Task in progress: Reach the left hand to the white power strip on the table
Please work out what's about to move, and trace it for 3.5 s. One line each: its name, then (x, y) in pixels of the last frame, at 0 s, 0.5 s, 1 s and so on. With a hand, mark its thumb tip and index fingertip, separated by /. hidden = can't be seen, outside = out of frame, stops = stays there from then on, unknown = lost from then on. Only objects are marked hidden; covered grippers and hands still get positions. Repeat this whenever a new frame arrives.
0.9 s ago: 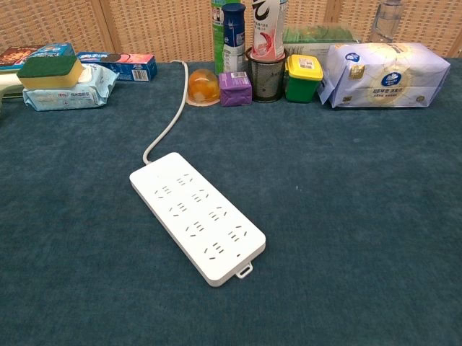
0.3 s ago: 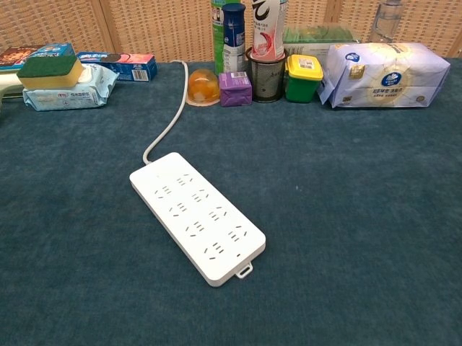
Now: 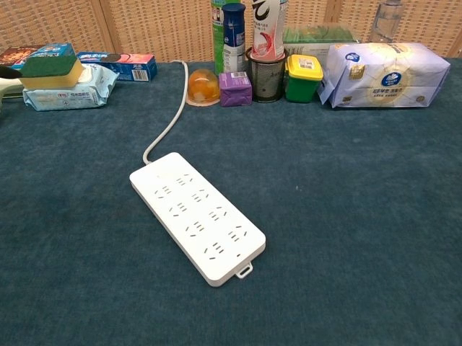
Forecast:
silver and black robot hand: (0, 112)/(21, 74) (96, 161)/(115, 150) (128, 170)/(144, 161) (137, 178)/(152, 171) (144, 177)/(158, 171) (147, 179)/(160, 173) (148, 174)/(161, 168) (147, 166)/(161, 157)

